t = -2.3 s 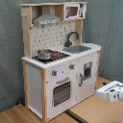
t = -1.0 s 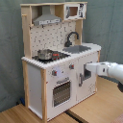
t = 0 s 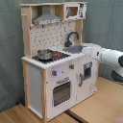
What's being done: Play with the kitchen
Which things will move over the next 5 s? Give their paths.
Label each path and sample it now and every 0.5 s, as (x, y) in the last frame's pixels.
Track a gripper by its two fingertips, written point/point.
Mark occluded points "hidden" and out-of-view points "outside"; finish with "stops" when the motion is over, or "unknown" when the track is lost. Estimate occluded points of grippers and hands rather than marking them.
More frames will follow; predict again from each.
white robot gripper: (81, 51)/(91, 53) (81, 48)/(91, 51) (81, 42)/(90, 48) (79, 40)/(88, 46) (76, 39)/(85, 46) (73, 39)/(82, 46) (69, 38)/(79, 45) (67, 39)/(78, 46) (66, 41)/(77, 47) (64, 41)/(75, 46) (63, 42)/(74, 46)

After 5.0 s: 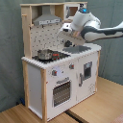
white robot gripper: (63, 42)/(74, 46) (61, 42)/(73, 46) (60, 44)/(71, 47) (58, 46)/(69, 48) (56, 46)/(68, 48) (55, 46)/(66, 48) (53, 46)/(64, 48) (51, 46)/(62, 49) (48, 47)/(60, 50) (46, 49)/(58, 51) (46, 51)/(57, 53)

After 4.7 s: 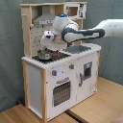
small silver pot: (45, 55) (45, 55) (45, 55) (48, 52) (52, 50) (56, 47) (61, 46) (66, 47) (69, 48) (73, 49) (76, 49)
white robot gripper: (46, 50)/(57, 52) (46, 52)/(57, 53) (47, 54)/(57, 55) (52, 53)/(57, 53) (57, 51)/(60, 51) (62, 48)/(64, 48) (67, 46)/(69, 46) (71, 47)/(74, 47) (75, 48)/(77, 47) (79, 48)/(81, 48) (82, 48)/(84, 48)

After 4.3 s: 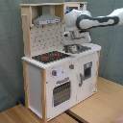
small silver pot: (72, 49) (75, 49) (78, 49) (81, 48) (84, 47) (86, 45) (84, 45) (81, 45) (79, 46) (76, 48) (75, 50)
white robot gripper: (77, 48)/(80, 48) (81, 48)/(83, 48) (84, 48)/(86, 48) (87, 48)/(89, 48) (90, 47)/(92, 47) (91, 46)/(93, 46) (88, 45)/(90, 46) (86, 46)/(88, 47) (83, 48)/(85, 48) (80, 50)/(82, 51) (77, 50)/(81, 52)

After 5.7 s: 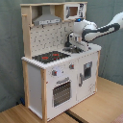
white robot gripper: (73, 47)/(82, 52) (72, 42)/(80, 47) (71, 39)/(80, 43) (71, 37)/(80, 42) (71, 36)/(80, 42) (69, 37)/(79, 43) (66, 39)/(77, 45) (65, 41)/(76, 48) (62, 46)/(74, 51) (61, 52)/(73, 55) (64, 61)/(76, 62)

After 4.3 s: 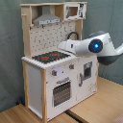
white robot gripper: (61, 49)/(73, 53) (63, 58)/(75, 60) (65, 67)/(77, 67) (67, 74)/(80, 73) (68, 78)/(81, 76) (69, 76)/(80, 74) (70, 75)/(81, 72) (70, 72)/(81, 69) (70, 70)/(81, 66) (71, 69)/(81, 66) (73, 67)/(83, 65)

